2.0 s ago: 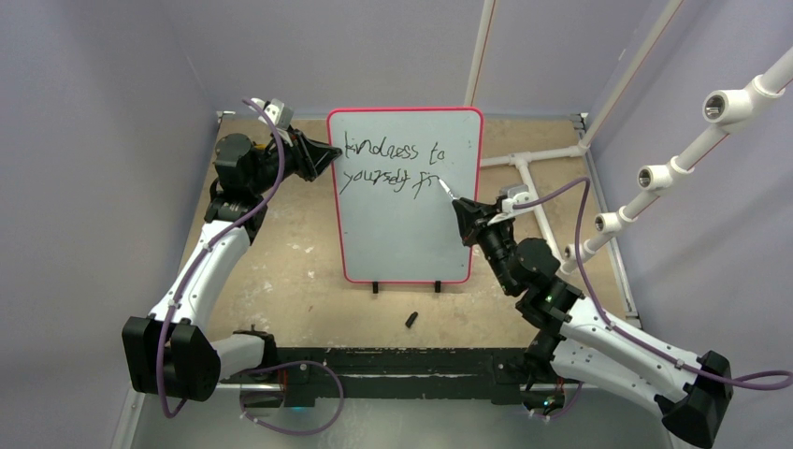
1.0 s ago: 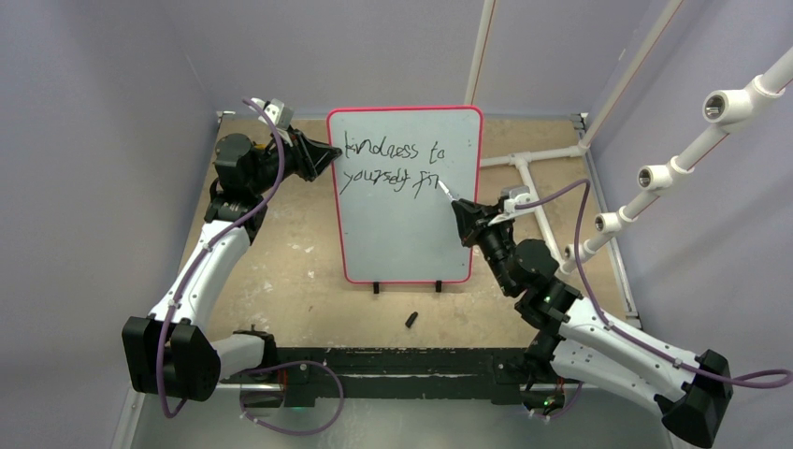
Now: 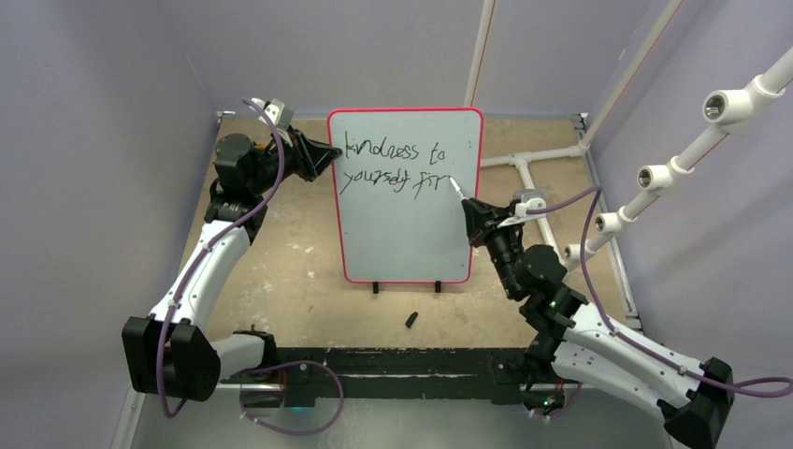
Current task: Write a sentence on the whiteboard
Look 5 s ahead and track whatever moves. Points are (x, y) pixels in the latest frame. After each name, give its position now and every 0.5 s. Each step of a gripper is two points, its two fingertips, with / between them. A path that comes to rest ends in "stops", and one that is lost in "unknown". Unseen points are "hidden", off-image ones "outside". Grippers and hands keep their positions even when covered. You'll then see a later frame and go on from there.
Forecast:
white marker pen: (462, 196) (459, 197) (463, 201) (465, 201) (463, 202) (471, 198) (473, 194) (470, 196) (468, 205) (476, 204) (477, 206)
robot's right gripper: (467, 198)/(468, 197) (462, 198)/(464, 198) (469, 203)/(471, 202) (468, 205)/(470, 205) (466, 203)/(468, 203) (476, 200)/(478, 200) (473, 193)/(475, 192) (474, 199)/(475, 198) (471, 208)/(473, 208) (480, 205)/(482, 205) (480, 207)/(482, 207)

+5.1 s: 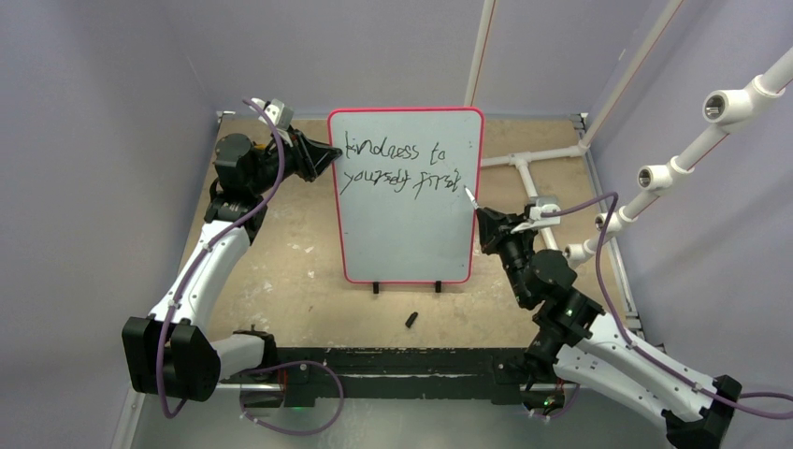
white marker pen: (477, 207) (476, 205) (476, 204) (474, 203) (472, 202) (467, 206) (463, 210) (461, 225) (454, 247) (460, 240) (474, 232)
robot's left gripper: (336, 147)/(340, 150) (336, 147)/(340, 149) (318, 148)/(340, 158) (322, 185)/(343, 197) (389, 277)/(403, 292) (406, 316)/(418, 331) (404, 314)/(415, 326) (407, 317)/(409, 319) (396, 290)/(397, 292) (391, 284)/(393, 286) (389, 268)/(395, 274)
robot's right gripper: (480, 207)/(482, 207) (481, 210)/(483, 210) (480, 206)/(482, 205) (472, 204)/(474, 203) (473, 204)/(475, 203) (472, 207)/(474, 206) (465, 210)/(467, 209) (460, 221)/(461, 220) (455, 247)/(456, 246) (465, 236)/(466, 235) (474, 226)/(476, 226)

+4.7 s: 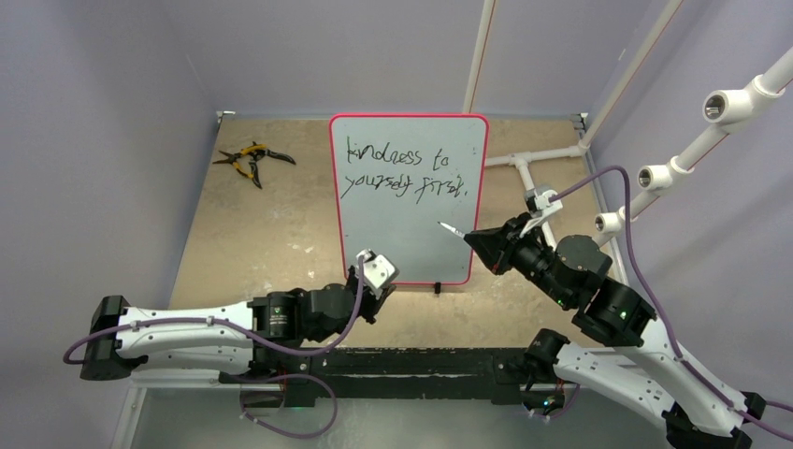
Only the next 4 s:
white marker pen: (462, 236) (479, 231) (500, 225) (498, 227) (489, 240) (484, 253) (469, 266) (455, 273) (451, 273)
robot's left gripper: (392, 280)/(395, 284) (385, 263)/(392, 269) (373, 218)/(383, 225) (341, 176)/(354, 182) (282, 168)/(298, 169) (274, 190)/(289, 189) (267, 188)/(288, 187) (255, 193)/(285, 190) (244, 190)/(280, 185)
robot's right gripper: (467, 232)/(468, 232) (476, 226)/(478, 225) (518, 221)/(520, 221) (504, 220)/(506, 220) (485, 238)/(486, 239) (490, 248)/(491, 249) (483, 240)/(501, 255) (498, 215)/(524, 231) (510, 205)/(541, 210)

